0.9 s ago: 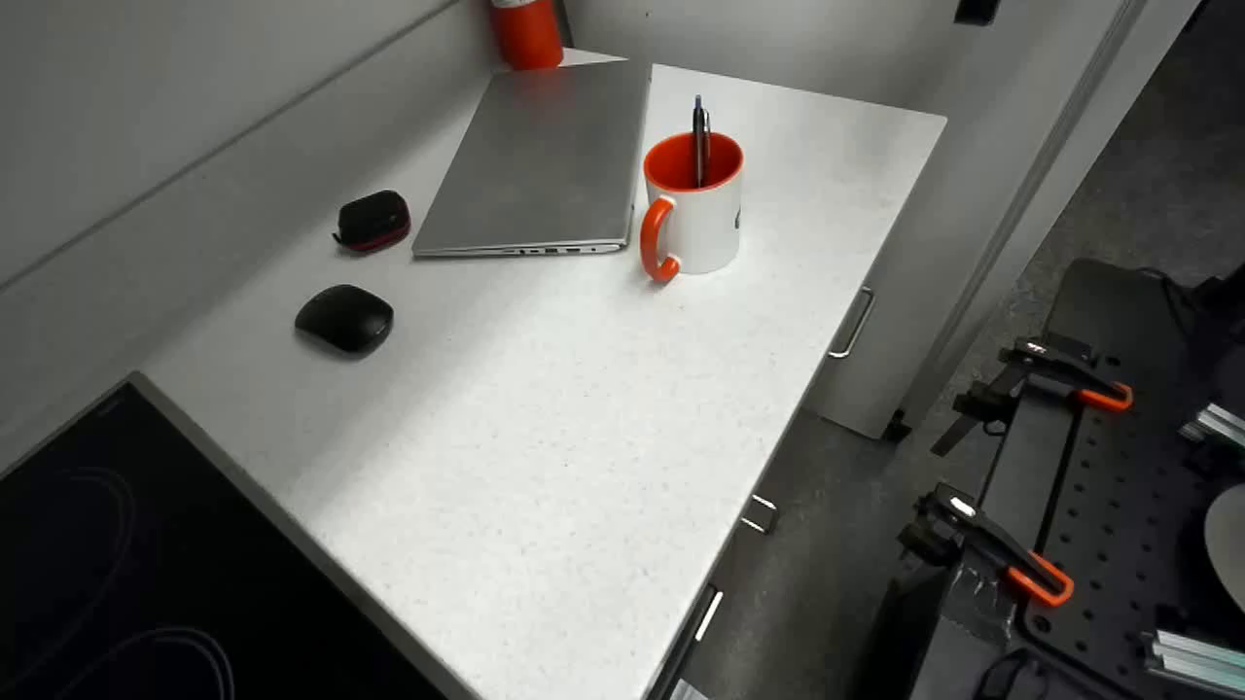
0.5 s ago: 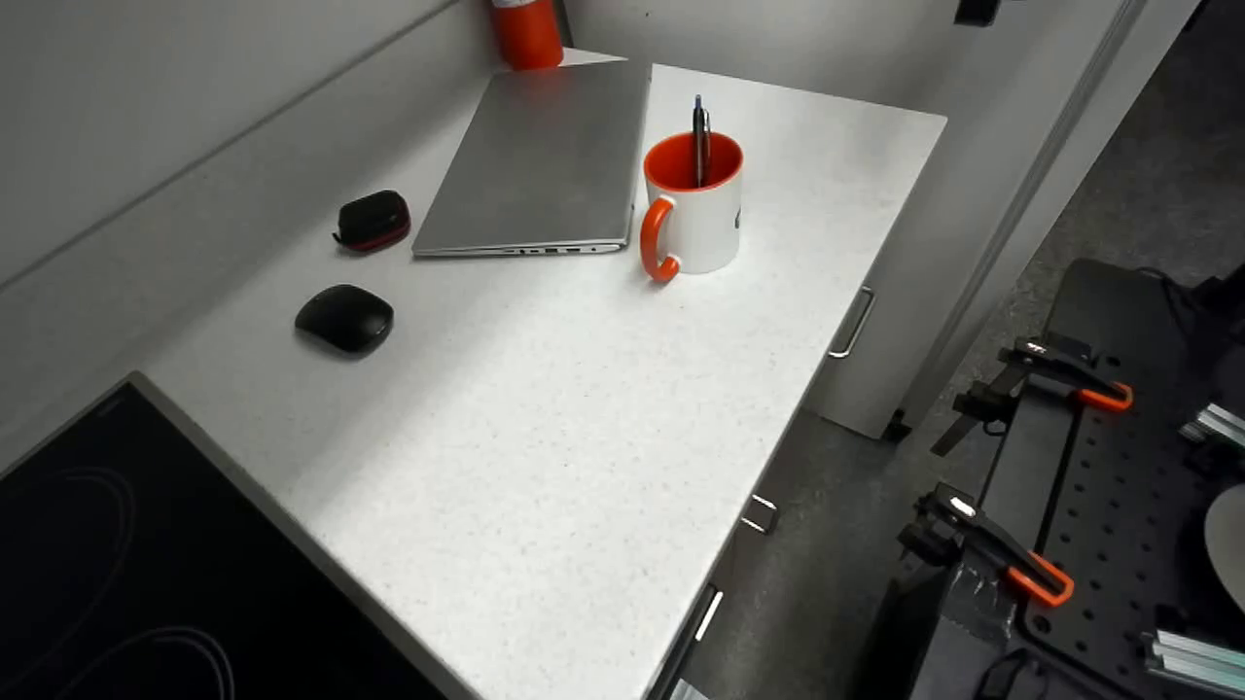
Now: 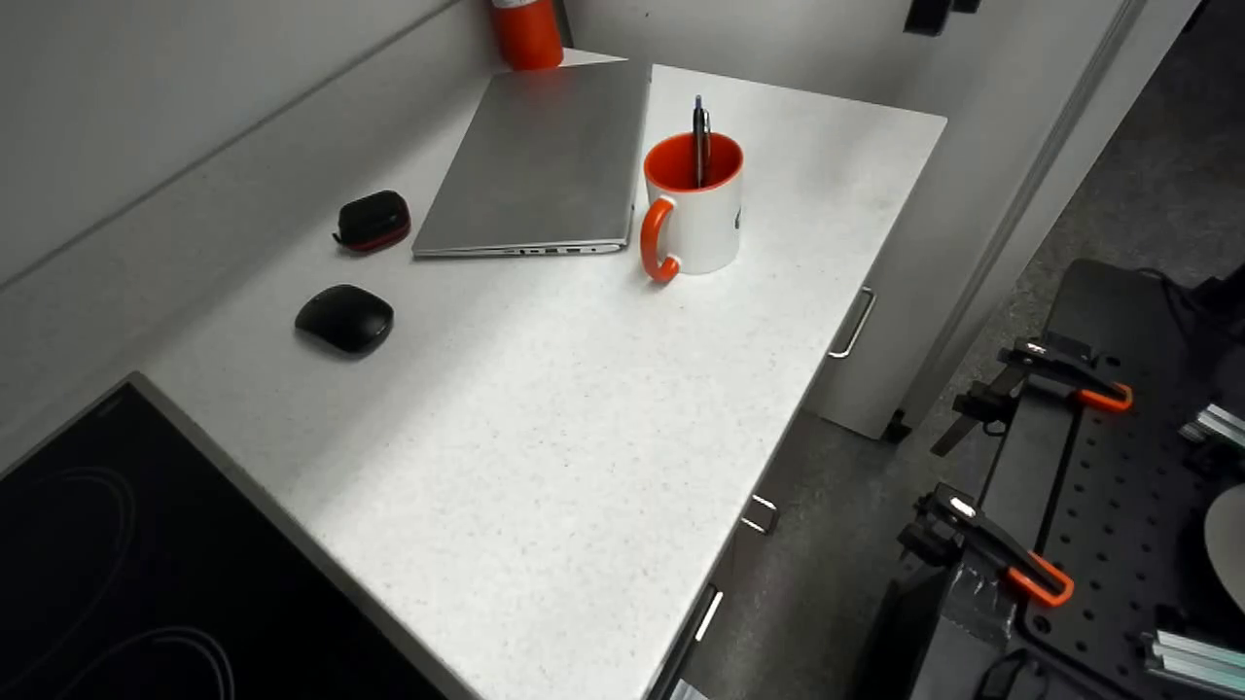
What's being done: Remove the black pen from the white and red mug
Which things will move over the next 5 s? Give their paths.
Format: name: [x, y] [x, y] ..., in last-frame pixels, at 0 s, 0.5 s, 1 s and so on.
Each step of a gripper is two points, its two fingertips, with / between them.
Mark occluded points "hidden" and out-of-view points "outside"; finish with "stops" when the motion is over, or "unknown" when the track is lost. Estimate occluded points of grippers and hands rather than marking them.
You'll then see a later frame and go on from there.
black pen: [700, 167] [700, 167] [700, 167] [700, 167] [700, 167] [700, 167] [703, 166] [711, 165] [725, 144] [758, 72] [792, 0]
black robot gripper: [922, 31]/[965, 10] [792, 62]/[843, 34] [770, 66]/[822, 37] [759, 79]/[813, 48] [723, 113]/[780, 78] [679, 132]/[741, 101] [661, 131]/[717, 109] [686, 117]/[717, 104] [704, 107]/[716, 101] outside outside

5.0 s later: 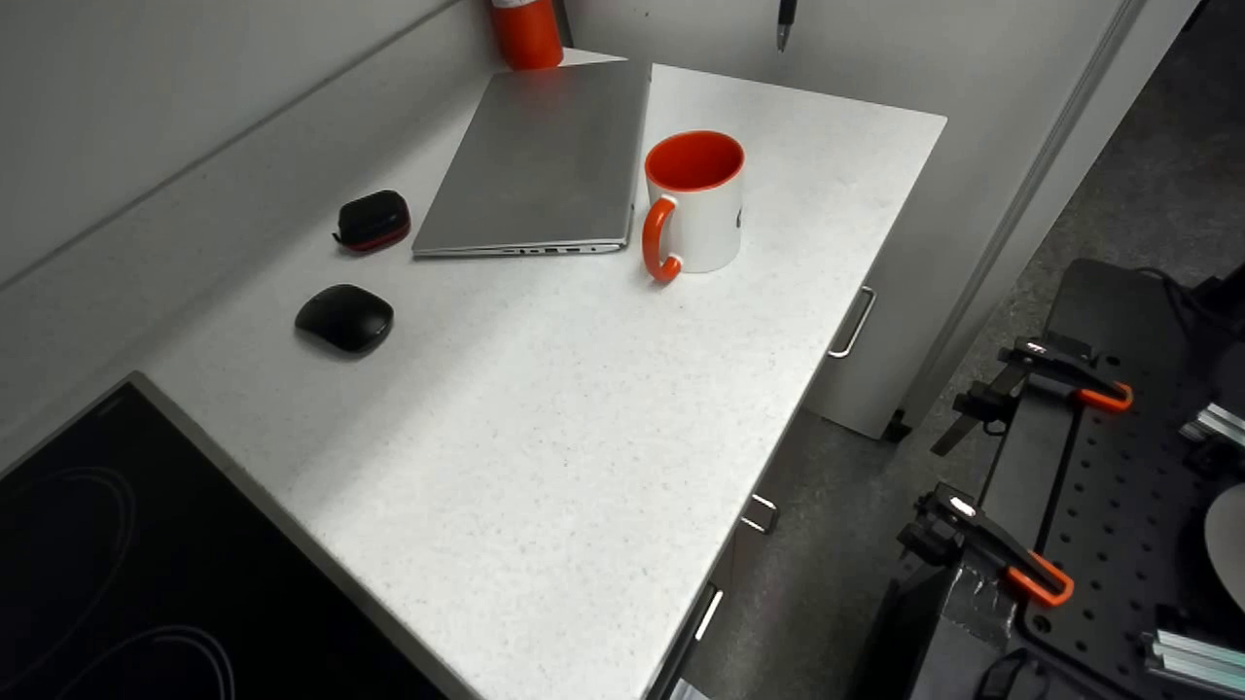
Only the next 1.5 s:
black pen: [792, 0] [828, 100] [819, 173] [775, 191]
black robot gripper: outside [819, 39]/[833, 35] [770, 130]/[782, 124] [727, 119]/[753, 104]

